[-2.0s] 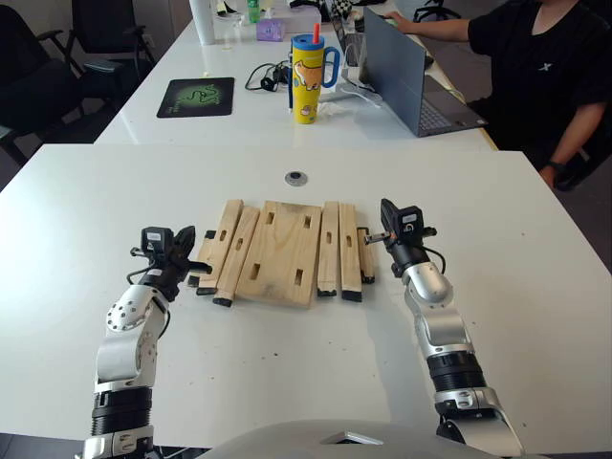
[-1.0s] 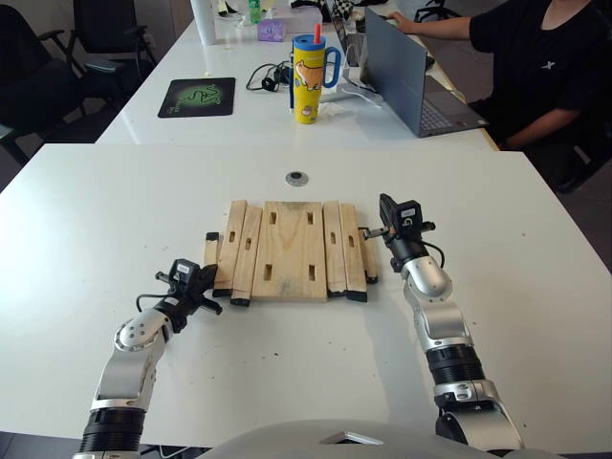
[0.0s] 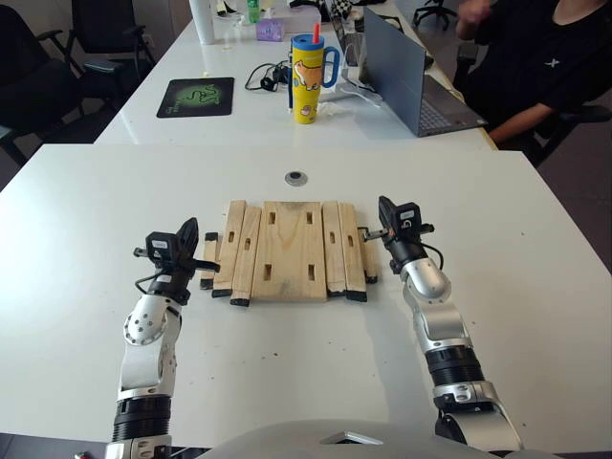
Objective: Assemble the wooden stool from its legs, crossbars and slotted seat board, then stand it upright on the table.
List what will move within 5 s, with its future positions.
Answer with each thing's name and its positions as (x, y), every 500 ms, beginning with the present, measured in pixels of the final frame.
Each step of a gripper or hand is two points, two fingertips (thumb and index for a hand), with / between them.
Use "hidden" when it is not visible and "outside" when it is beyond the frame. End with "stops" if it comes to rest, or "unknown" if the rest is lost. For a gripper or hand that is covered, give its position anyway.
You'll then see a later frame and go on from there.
short black-tipped wooden crossbar: (209, 260) (209, 260) (209, 260) (209, 260) (208, 260) (208, 261) (207, 261) (202, 261) (198, 260) (201, 224) (263, 203)
left gripper: (193, 218)/(196, 218) (193, 209)/(196, 209) (208, 250)/(211, 251) (206, 263)/(210, 264) (202, 267)/(209, 269) (200, 269)/(211, 273) (196, 272)/(212, 277) (184, 276)/(203, 281) (180, 277)/(197, 281) (185, 245)/(200, 249) (241, 223)/(256, 231)
right gripper: (380, 196)/(382, 196) (379, 203)/(382, 203) (380, 202)/(383, 202) (381, 202)/(383, 202) (381, 202)/(383, 202) (381, 202)/(383, 202) (381, 202)/(383, 202) (381, 202)/(383, 202) (380, 201)/(383, 201) (353, 203)/(357, 201) (323, 197)/(328, 195)
hand on the left: (470, 13)/(461, 10) (548, 93)/(556, 100) (528, 102)/(534, 111) (513, 114)/(518, 122) (509, 122)/(514, 131) (512, 129)/(518, 138) (504, 126)/(508, 132) (451, 84)/(448, 73) (429, 68)/(425, 50) stops
hand on the right: (484, 137)/(483, 145) (486, 137)/(485, 145) (484, 133)/(482, 141) (486, 125)/(484, 134) (489, 125)/(488, 135) (492, 130)/(492, 141) (494, 135)/(496, 145) outside outside outside outside

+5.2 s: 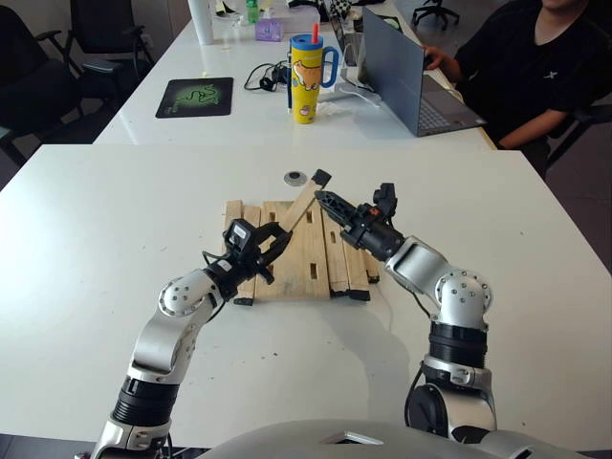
wooden leg with slot: (335, 248) (335, 248) (335, 248) (335, 248) (339, 246) (354, 243) stops
wooden leg with slot: (354, 251) (354, 251) (354, 251) (354, 251) (357, 251) (372, 247) (377, 246) stops
short black-tipped wooden crossbar: (302, 204) (311, 205) (319, 206) (350, 206) (358, 214) (365, 210) (365, 212) (364, 213) (361, 214) stops
short black-tipped wooden crossbar: (369, 255) (369, 255) (369, 255) (369, 255) (373, 254) (390, 249) (396, 248) stops
left gripper: (276, 224)/(292, 233) (284, 225)/(300, 235) (291, 226)/(306, 237) (245, 219)/(261, 227) (211, 215)/(221, 216) (208, 214)/(218, 215) (208, 214)/(218, 215) (207, 213)/(217, 215) (207, 217)/(217, 218) (206, 222)/(216, 222) (204, 224)/(214, 225)
right gripper: (315, 193)/(320, 191) (317, 185)/(324, 183) (318, 182)/(325, 181) (354, 184)/(362, 183) (362, 193)/(373, 191) (363, 191)/(375, 187) (358, 196)/(371, 191) (357, 142)/(373, 137) (361, 119)/(378, 116) (361, 161)/(378, 157) (357, 215)/(377, 208)
hand on the right: outside outside outside (519, 76)/(521, 77) (579, 11)/(586, 2) (583, 11)/(588, 1) outside outside outside outside outside

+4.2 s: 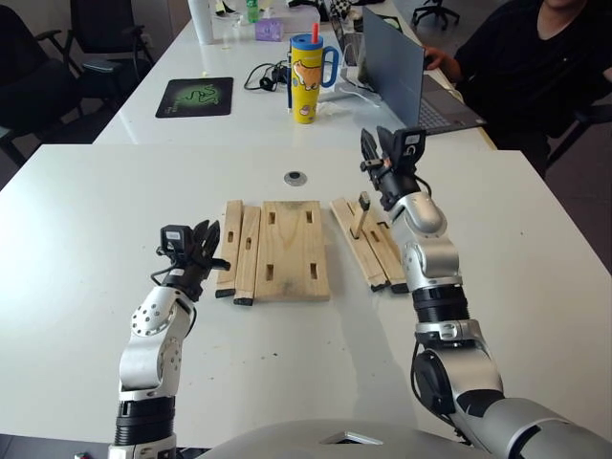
wooden leg with slot: (359, 244) (359, 244) (359, 244) (359, 244) (358, 242) (353, 233) (324, 186) (291, 179) (278, 190) (247, 196) (210, 200)
short black-tipped wooden crossbar: (360, 215) (360, 215) (360, 215) (361, 215) (363, 213) (359, 208) (343, 168) (324, 165) (315, 179) (281, 182) (241, 181)
left gripper: (208, 220)/(217, 221) (205, 223)/(215, 223) (203, 226)/(213, 226) (202, 226)/(212, 226) (203, 225)/(213, 225) (206, 220)/(216, 220) (246, 192)/(251, 190) (257, 168)/(262, 165) (247, 160)/(252, 155) (215, 167)/(219, 161) (179, 177)/(181, 172)
right gripper: (363, 129)/(379, 126) (359, 182)/(378, 177) (355, 236)/(376, 228) (355, 259)/(377, 250) (355, 259)/(377, 250) (352, 250)/(373, 241) (330, 213)/(351, 196) (307, 211)/(325, 188) (298, 223)/(315, 198) (298, 235)/(313, 207) (300, 247)/(313, 215)
hand on the left: (427, 68)/(423, 49) (427, 68)/(423, 49) (427, 68)/(423, 49) (427, 68)/(423, 49) (427, 69)/(423, 50) (427, 68)/(423, 50) (427, 68)/(423, 50) (427, 68)/(423, 50) (427, 68)/(423, 50) (432, 56)/(426, 41) (439, 41)/(429, 31)

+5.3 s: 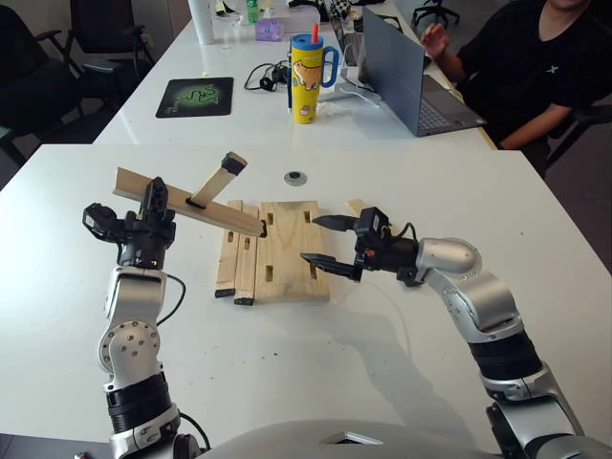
slotted wooden seat board: (291, 251) (294, 255) (298, 259) (303, 270) (303, 274) (300, 273) stops
wooden leg with slot: (188, 203) (188, 203) (188, 203) (212, 204) (229, 202) (239, 195) (252, 187) (255, 187) (258, 186) stops
short black-tipped wooden crossbar: (217, 181) (217, 181) (218, 182) (244, 187) (267, 193) (280, 193) (295, 192) (298, 192) stops
left gripper: (157, 184)/(159, 178) (157, 184)/(159, 178) (157, 184)/(159, 178) (183, 184)/(187, 178) (203, 180)/(212, 174) (217, 170)/(230, 166) (235, 157)/(249, 154) (231, 140)/(249, 137) (228, 123)/(248, 120) (222, 115)/(244, 111) (202, 141)/(225, 137)
right gripper: (300, 254)/(313, 220) (301, 270)/(312, 239) (303, 286)/(312, 259) (307, 301)/(316, 275) (306, 305)/(316, 279) (302, 303)/(312, 278) (299, 302)/(310, 277) (295, 298)/(308, 275) (292, 295)/(306, 273) (289, 293)/(304, 272) outside
hand on the left: (443, 32)/(431, 25) (457, 54)/(450, 54) (472, 76)/(468, 83) (468, 93)/(464, 99) (460, 99)/(455, 101) (459, 100)/(454, 102) (459, 100)/(454, 102) (460, 100)/(455, 102) (461, 99)/(456, 102) (462, 99)/(457, 101) outside
hand on the right: outside outside outside outside outside outside outside outside outside (583, 32)/(598, 19) (588, 48)/(598, 46)

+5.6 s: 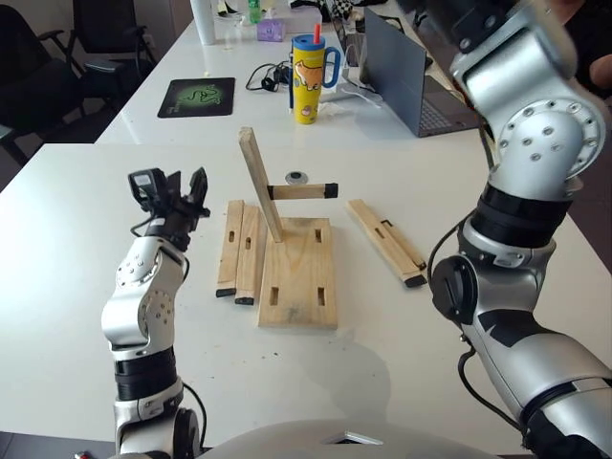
wooden leg with slot: (230, 248) (225, 245) (219, 243) (216, 241) (216, 240) (211, 232) (217, 201) (247, 155) (277, 109) (294, 83) (312, 78)
left gripper: (178, 172)/(202, 167) (181, 209)/(205, 203) (184, 245)/(208, 239) (188, 263)/(212, 259) (192, 257)/(216, 258) (188, 251)/(212, 255) (191, 225)/(216, 230) (213, 185)/(240, 197) (234, 145)/(265, 164) (246, 121)/(278, 144) (243, 124)/(273, 150)
right gripper: outside outside outside (377, 104)/(383, 102) (375, 106)/(381, 104) (375, 106)/(381, 104) (366, 93)/(369, 91) (343, 58)/(339, 56) (320, 24)/(309, 22) (308, 10)/(290, 2) (331, 16)/(329, 14)
hand on the left: outside outside outside (466, 9)/(458, 3) outside outside outside outside outside (428, 66)/(426, 49) outside
hand on the right: (593, 67)/(598, 78) (593, 74)/(598, 83) (592, 80)/(598, 88) (583, 87)/(583, 99) (570, 92)/(559, 111) outside outside outside outside outside outside

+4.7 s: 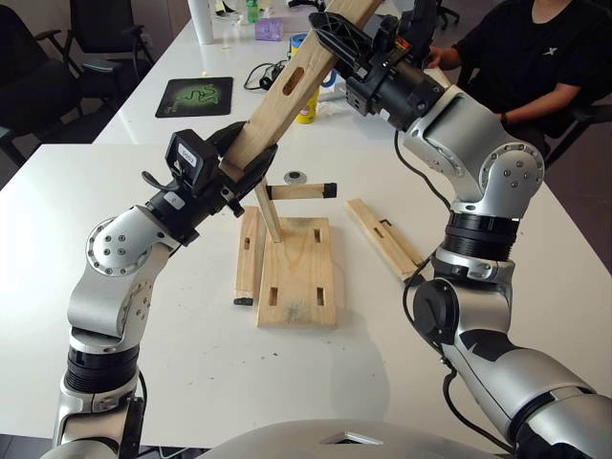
slotted wooden seat board: (297, 272) (297, 272) (298, 272) (300, 271) (306, 270) (311, 268) (315, 267) stops
wooden leg with slot: (294, 84) (337, 77) (409, 81) (399, 90) (380, 127) (360, 165) (356, 173) (356, 174) (356, 176) (353, 175) (349, 173)
left gripper: (246, 121)/(277, 145) (243, 155)/(270, 181) (250, 281)/(265, 304) (264, 300)/(279, 324) (275, 297)/(290, 319) (286, 293)/(302, 315) (286, 292)/(302, 313) (283, 290)/(299, 311) (280, 289)/(296, 310) (258, 227)/(277, 244) (231, 150)/(254, 162)
right gripper: (310, 16)/(290, 2) (357, 20)/(362, 22) (430, 35)/(439, 39) (418, 44)/(426, 48) (393, 86)/(403, 89) (367, 128)/(379, 131) (361, 139)/(373, 141) (359, 141)/(371, 143) (357, 144)/(369, 145) (352, 143)/(365, 145) (347, 142)/(360, 143)
hand on the left: (428, 66)/(426, 49) outside outside outside outside (428, 67)/(424, 49) (429, 67)/(424, 49) (429, 68)/(425, 50) (429, 68)/(425, 51) (447, 39)/(440, 28) (469, 3)/(457, 0)
hand on the right: outside outside (554, 4)/(559, 0) outside outside (470, 111)/(461, 119) (470, 111)/(461, 118) (470, 111)/(461, 118) (470, 112)/(462, 118) (484, 117)/(478, 125) (501, 123)/(497, 134)

